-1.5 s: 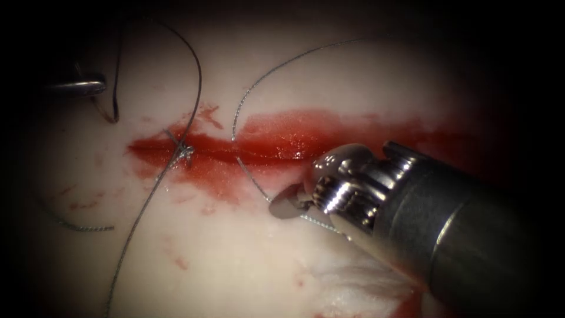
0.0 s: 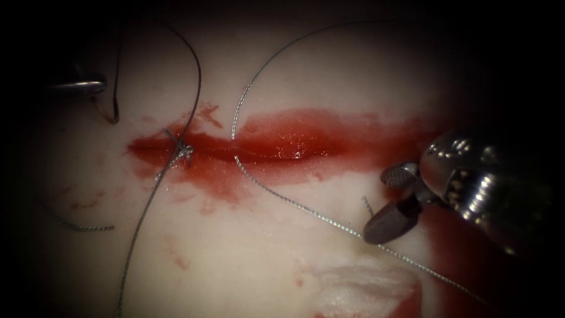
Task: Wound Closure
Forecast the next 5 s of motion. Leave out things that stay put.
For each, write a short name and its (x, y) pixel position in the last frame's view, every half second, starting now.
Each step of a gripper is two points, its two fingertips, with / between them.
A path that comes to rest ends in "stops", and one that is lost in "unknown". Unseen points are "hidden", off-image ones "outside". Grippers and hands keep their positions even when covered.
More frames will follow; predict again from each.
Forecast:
right gripper: (366, 239)/(381, 178) (303, 204)/(313, 171) (240, 169)/(245, 165) (268, 197)/(272, 193) (328, 251)/(347, 206) (262, 205)/(288, 156) (241, 216)/(264, 178) (289, 223)/(292, 217) (400, 291)/(403, 286) (435, 301)/(442, 286) (312, 238)/(334, 184)

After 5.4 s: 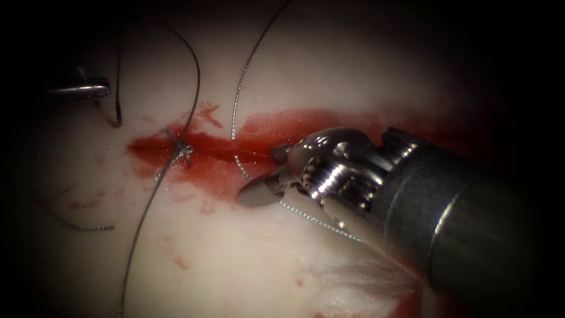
long braided suture thread: (237, 161) (240, 160) (243, 159) (243, 159) (240, 161) (238, 162) (238, 162) (240, 163) (248, 164) (248, 172) (245, 181)
short thread offcut: hidden hidden (377, 220) (383, 223) (383, 221) (383, 220) hidden hidden hidden hidden (404, 223)
right gripper: (239, 200)/(273, 153) (261, 194)/(279, 170) (300, 203)/(304, 198) (405, 270)/(409, 266) (424, 297)/(430, 258) (352, 237)/(363, 201) (263, 204)/(290, 163) (258, 198)/(268, 185) (361, 250)/(365, 245) (331, 218)/(347, 202) (262, 161)/(294, 132)

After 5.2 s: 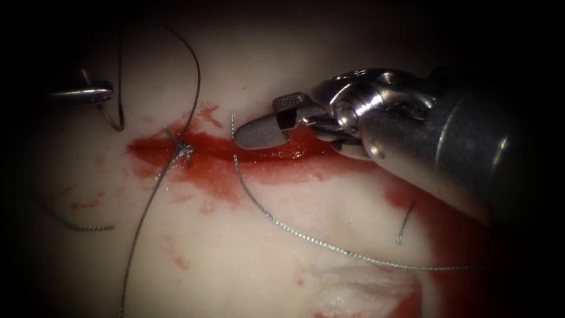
right gripper: (235, 139)/(273, 104) (188, 113)/(229, 92) (200, 105)/(241, 89) (209, 109)/(238, 99) (218, 113)/(235, 109) (227, 117)/(232, 118) (221, 90)/(227, 91) (225, 37)/(231, 38) (221, 62)/(258, 45) (212, 103)/(240, 87) (215, 86)/(228, 80)

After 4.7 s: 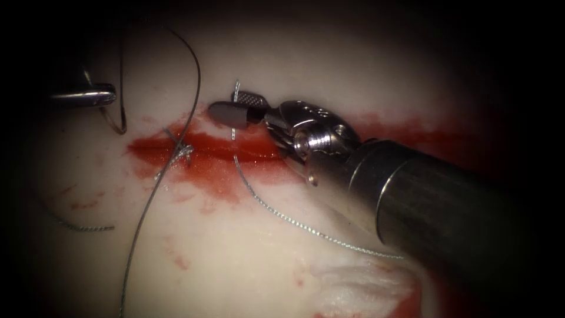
curved suture needle: (110, 120) (110, 120) (112, 123) (138, 134) (177, 150) (190, 159) (199, 171) (202, 166) (217, 148) (245, 109) (209, 123)
left gripper: (114, 88)/(117, 96) (114, 88)/(117, 96) (116, 92)/(118, 100) (146, 121)/(148, 135) (189, 161)/(191, 181) (202, 172)/(204, 193) (209, 182)/(210, 204) (202, 166)/(202, 209) (177, 98)/(169, 246) (179, 145)/(180, 197) (179, 152)/(165, 154)
right gripper: (208, 110)/(232, 96) (220, 70)/(225, 69) (215, 53)/(238, 39) (231, 56)/(258, 56) (228, 86)/(249, 109) (184, 107)/(206, 124) (182, 107)/(201, 122) (181, 106)/(192, 117) (196, 87)/(201, 95) (227, 48)/(225, 36) (183, 61)/(182, 47)

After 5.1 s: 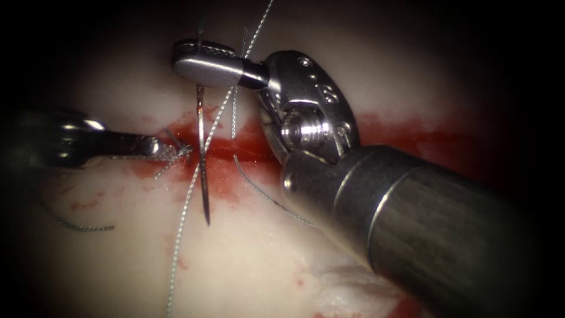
curved suture needle: (201, 126) (189, 138) (178, 138) (168, 153) (169, 172) (178, 188) (187, 183) (255, 140) (310, 117) (328, 123) (331, 132)
left gripper: (179, 154)/(162, 145) (181, 146)/(159, 132) (193, 164)/(182, 155) (187, 168)/(185, 170) (188, 188)/(188, 191) (192, 201)/(192, 204) (195, 207)/(191, 204) (193, 211)/(191, 211) (168, 174)/(176, 185) (131, 109)/(150, 133) (148, 108)/(177, 143)
right gripper: (174, 64)/(174, 49) (159, 72)/(159, 55) (146, 71)/(146, 52) (162, 107)/(158, 60) (197, 112)/(192, 71) (172, 144)/(170, 100) (160, 136)/(160, 112) (226, 91)/(224, 77) (284, 71)/(281, 59) (302, 83)/(298, 73) (303, 93)/(300, 83)

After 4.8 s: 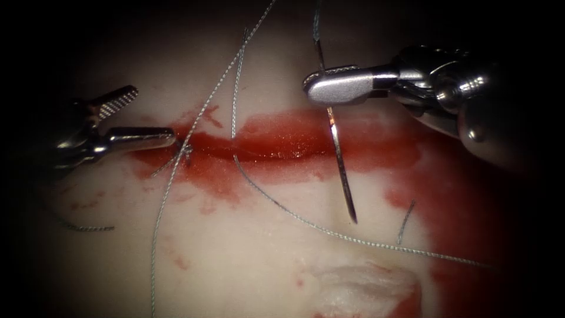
curved suture needle: (334, 130) (326, 136) (320, 141) (314, 142) (304, 150) (304, 147) (290, 133) (277, 119) (277, 114) stops
left gripper: (137, 90)/(175, 136) (164, 135)/(180, 152) (185, 171)/(184, 165) outside outside (102, 95)/(101, 102) (157, 122)/(156, 124) (211, 149)/(211, 147) (233, 157)/(232, 153) (226, 158)/(225, 154) (226, 159)/(225, 155)
right gripper: (307, 91)/(304, 81) (297, 96)/(294, 87) (289, 101)/(286, 92) (285, 105)/(282, 96) (275, 112)/(272, 104) (275, 107)/(272, 98) (267, 90)/(265, 79) (260, 72)/(258, 59) stops

